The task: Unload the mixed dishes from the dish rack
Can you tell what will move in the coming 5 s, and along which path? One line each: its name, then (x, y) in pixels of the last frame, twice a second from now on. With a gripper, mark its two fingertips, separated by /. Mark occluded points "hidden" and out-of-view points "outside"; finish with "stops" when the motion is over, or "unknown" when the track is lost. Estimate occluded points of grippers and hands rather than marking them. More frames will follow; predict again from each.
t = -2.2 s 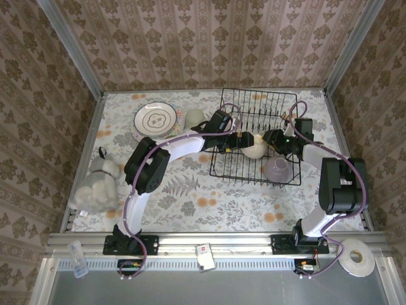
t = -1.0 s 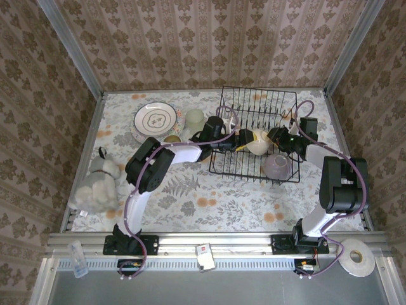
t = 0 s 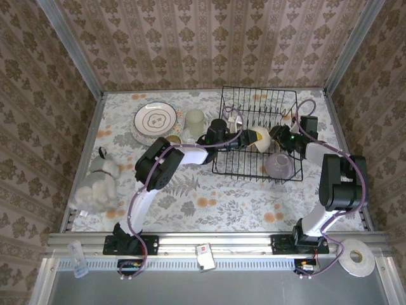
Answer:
cream bowl: (261, 139) (259, 140) (259, 141) (236, 131) (213, 120) (178, 130) (153, 157) (147, 159) (146, 155) (145, 153) (145, 152)
robot's left gripper: (259, 139)/(261, 138) (263, 137)/(263, 137) (263, 138)/(263, 138) (265, 128)/(266, 128) (245, 108)/(245, 109) (189, 135)/(190, 135) (163, 158)/(164, 159) (159, 159)/(161, 159) (158, 153)/(159, 153) (157, 153)/(159, 153) (153, 152)/(160, 152)
robot's right gripper: (269, 134)/(273, 138) (269, 139)/(274, 143) (270, 141)/(275, 146) (272, 132)/(280, 140) (276, 120)/(290, 133) (268, 122)/(283, 133) (260, 134)/(277, 142) (259, 141)/(276, 148) (258, 144)/(275, 150) stops

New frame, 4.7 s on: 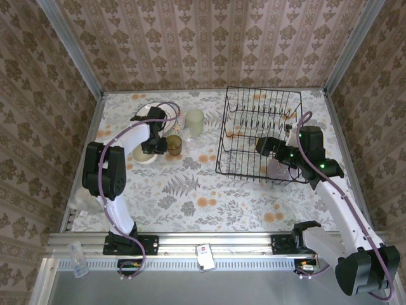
lilac bowl: (282, 170) (282, 170) (282, 170) (282, 170) (282, 170) (282, 170) (281, 169) (273, 166) (264, 166) (263, 170) (264, 165)
robot's left gripper: (156, 152)/(159, 153) (150, 150)/(160, 150) (129, 141)/(153, 141) (151, 127)/(174, 129) (207, 141)/(224, 148) (216, 148)/(230, 152) (219, 150)/(227, 153) (223, 150)/(223, 150) stops
robot's right gripper: (257, 144)/(275, 151) (258, 144)/(275, 151) (259, 145)/(276, 152) (266, 152)/(286, 159) (274, 154)/(296, 162) (274, 154)/(295, 163) (272, 153)/(293, 163) (266, 150)/(286, 159) (258, 148)/(278, 157) (259, 156)/(280, 162) (256, 169)/(278, 174)

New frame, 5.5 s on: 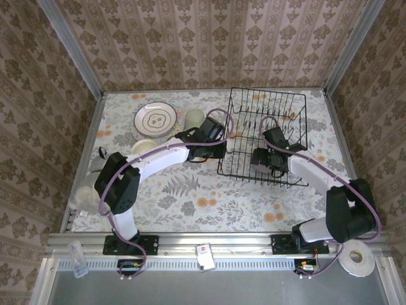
lilac bowl: (264, 161) (265, 157) (266, 155) (265, 155) (263, 155) (260, 157) (259, 159) (259, 159) (256, 158) (253, 158) (253, 157)
black wire dish rack: (265, 137) (259, 140) (255, 142) stops
robot's left gripper: (222, 152)/(222, 152) (215, 157)/(216, 157) (211, 158)/(212, 158) (192, 151)/(214, 154) (206, 144)/(226, 148) (214, 147)/(233, 151) (224, 147)/(241, 151) (233, 149)/(248, 151) stops
robot's right gripper: (258, 159)/(278, 164) (259, 152)/(278, 157) (258, 155)/(278, 160) (261, 148)/(283, 154) (259, 146)/(278, 151) (256, 150)/(273, 154) (264, 145)/(283, 153) (263, 152)/(278, 160) (256, 152)/(269, 160) stops

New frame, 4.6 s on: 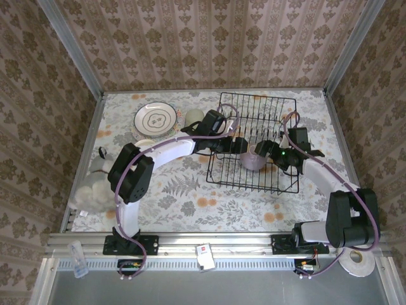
lilac bowl: (253, 158) (253, 156) (252, 155) (252, 152) (251, 150) (252, 149) (253, 147) stops
robot's left gripper: (233, 149)/(247, 149) (232, 150)/(247, 149) (232, 151)/(248, 150) (231, 150)/(247, 148) (234, 150)/(248, 146) (241, 151)/(251, 146) (245, 147)/(250, 143) (252, 142)/(253, 141) stops
robot's right gripper: (257, 150)/(271, 159) (259, 151)/(270, 159) (259, 149)/(266, 156) (260, 148)/(265, 153) (261, 147)/(265, 152) (262, 146)/(265, 150) (263, 144)/(266, 147) (265, 145)/(268, 148) (266, 145)/(269, 149) (268, 146)/(275, 153) (268, 146)/(278, 154)

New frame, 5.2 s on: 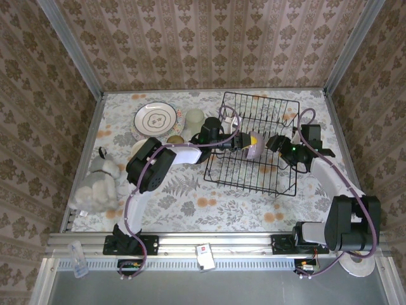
lilac bowl: (254, 146) (256, 138) (247, 118) (199, 123) (137, 137) (135, 140) (136, 143) (139, 146) (142, 148) stops
robot's left gripper: (255, 142)/(256, 142) (256, 135)/(256, 135) (246, 118)/(246, 118) (204, 124)/(204, 124) (149, 132)/(150, 132) (147, 143)/(147, 143) (151, 141)/(151, 141) (154, 141)/(154, 141) (155, 147)/(156, 147) stops
robot's right gripper: (268, 144)/(279, 153) (271, 139)/(285, 150) (270, 137)/(285, 149) (263, 133)/(277, 141) (252, 141)/(265, 147) (250, 146)/(264, 150) (248, 150)/(262, 154) stops

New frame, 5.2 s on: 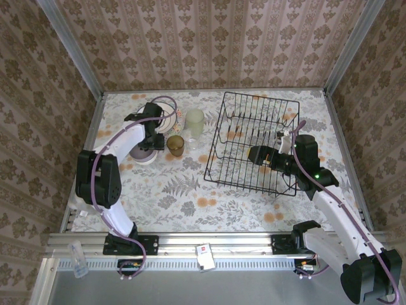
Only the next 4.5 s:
black wire dish rack: (255, 143) (255, 143) (255, 143) (255, 143) (255, 143) (255, 142) (253, 140) (252, 137) (247, 132) (243, 130)
robot's left gripper: (149, 147)/(159, 147) (136, 133)/(160, 133) (139, 117)/(160, 115) (190, 136)/(207, 141) (204, 147)/(220, 154) (210, 153)/(215, 155) (212, 153)/(212, 153) (210, 150)/(210, 150) (207, 148)/(208, 148) (204, 146)/(204, 146)
robot's right gripper: (248, 152)/(262, 156) (249, 152)/(264, 156) (258, 144)/(277, 150) (282, 142)/(303, 153) (285, 149)/(304, 160) (288, 152)/(303, 161) (292, 155)/(296, 157) (289, 146)/(291, 147) (283, 136)/(285, 137) (278, 133)/(281, 134)

